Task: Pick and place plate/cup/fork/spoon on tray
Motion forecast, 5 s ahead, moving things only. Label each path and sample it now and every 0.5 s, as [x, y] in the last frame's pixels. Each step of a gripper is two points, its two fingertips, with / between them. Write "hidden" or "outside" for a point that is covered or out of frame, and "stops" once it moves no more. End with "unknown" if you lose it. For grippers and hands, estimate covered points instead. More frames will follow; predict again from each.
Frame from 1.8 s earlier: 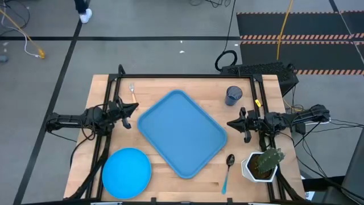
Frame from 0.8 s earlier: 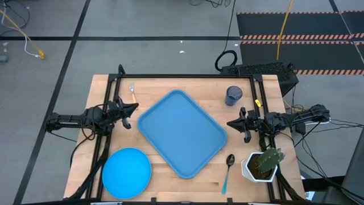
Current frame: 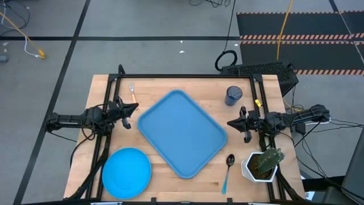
robot's left gripper: [139, 104]/[139, 104] [124, 93]/[123, 93] [134, 83]/[134, 83] [152, 57]/[152, 57] [171, 72]/[172, 72] [141, 91]/[145, 96] [148, 98]/[152, 104] [150, 103]/[154, 108] [154, 102]/[159, 107] [153, 105]/[158, 111] [153, 108]/[155, 110]
robot's right gripper: [227, 124]/[227, 124] [244, 96]/[244, 96] [257, 77]/[257, 77] [247, 56]/[247, 56] [232, 88]/[232, 88] [227, 77]/[227, 77] [213, 87]/[212, 86] [213, 87]/[212, 84] [213, 84]/[212, 82] [213, 85]/[212, 83] [212, 89]/[211, 86]

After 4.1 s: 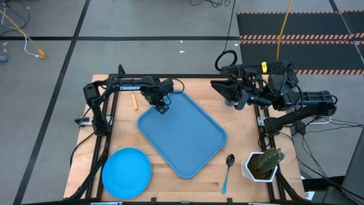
blue rectangular tray: [182, 133] [183, 133] [184, 133] [185, 133] [187, 132] [188, 128] [187, 122] [186, 126] stops
robot's left gripper: [153, 103]/[158, 108] [153, 106]/[158, 112] [153, 109]/[155, 110] [151, 113]/[152, 114] [149, 118]/[151, 118] [150, 119]/[152, 120] [148, 117]/[150, 118] [145, 124]/[148, 124] [146, 127]/[149, 127] [146, 127]/[149, 128] [143, 128]/[149, 129]
robot's right gripper: [213, 84]/[212, 82] [213, 85]/[212, 83] [212, 90]/[211, 88] [213, 96]/[212, 93] [226, 96]/[225, 93] [244, 98]/[242, 95] [255, 96]/[252, 93] [254, 97]/[251, 93] [254, 96]/[250, 93] [248, 99]/[245, 96] [245, 102]/[242, 99]

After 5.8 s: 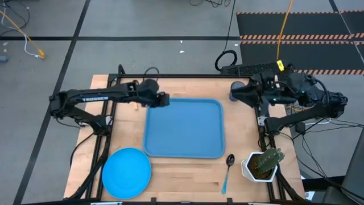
round blue plate: [127, 173] [127, 173] [127, 173] [127, 173] [127, 173] [127, 173] [125, 175] [131, 178] [158, 149] [175, 132] [180, 126]
robot's left gripper: [166, 103]/[170, 103] [148, 103]/[150, 108] [125, 124]/[125, 130] [127, 138]/[126, 144] [126, 141]/[125, 150] [126, 144]/[125, 152] [122, 151]/[122, 152] [126, 154]/[126, 154] [142, 138]/[142, 138] [157, 126]/[157, 126] [161, 121]/[161, 121]
robot's right gripper: [232, 94]/[231, 91] [224, 87]/[225, 85] [221, 91]/[222, 89] [221, 94]/[221, 92] [221, 94]/[221, 92] [221, 94]/[221, 92] [221, 94]/[221, 92] [220, 95]/[221, 93] [214, 100]/[214, 98] [220, 99]/[219, 97] [222, 103]/[221, 100]

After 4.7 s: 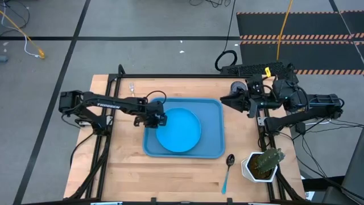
round blue plate: [179, 130] [181, 123] [184, 118] [184, 120] [183, 120] [181, 120] stops
robot's left gripper: [157, 127]/[157, 127] [163, 117]/[164, 117] [160, 116]/[162, 116] [163, 112]/[164, 112] [164, 117]/[166, 118] [164, 125]/[166, 126] [165, 134]/[167, 136] [170, 138]/[171, 139] [181, 131]/[182, 133] [164, 102]/[165, 104] [151, 102]/[153, 104]
robot's right gripper: [222, 101]/[221, 99] [222, 103]/[221, 100] [222, 103]/[221, 100] [222, 103]/[221, 100] [222, 103]/[221, 100] [222, 102]/[221, 100] [221, 100]/[221, 98] [221, 94]/[221, 92] [233, 63]/[235, 62] [215, 83]/[217, 81] [228, 84]/[230, 83]

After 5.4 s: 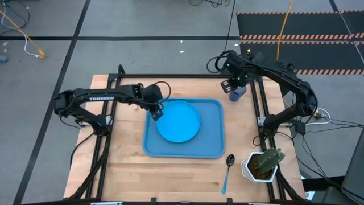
translucent blue cup: [237, 91] [237, 91] [237, 90] [239, 88] [241, 86] [242, 85] hidden hidden hidden hidden [239, 88]
robot's left gripper: [158, 107]/[159, 109] [158, 106]/[159, 108] [158, 108]/[159, 110] [158, 110]/[159, 112] [159, 113]/[160, 115] stops
robot's right gripper: [232, 88]/[237, 85] [230, 95]/[236, 91] [230, 96]/[236, 93] [231, 93]/[234, 92] [233, 90]/[236, 88] [234, 87]/[241, 84] [236, 89]/[243, 85] [238, 81]/[246, 78] [235, 84]/[243, 81] [239, 87]/[239, 87] [236, 90]/[236, 90]

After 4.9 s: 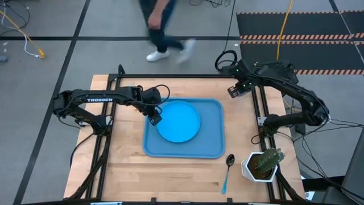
translucent blue cup: [243, 86] [222, 98] [210, 106] stops
robot's right gripper: [238, 89]/[238, 89] [220, 96]/[220, 96] [209, 108]/[209, 108] [207, 109]/[207, 109] [206, 110]/[208, 108] [207, 105]/[211, 101] [192, 107]/[196, 104] [191, 117]/[196, 114] [198, 125]/[203, 123] [196, 130]/[201, 131] [198, 126]/[203, 128]

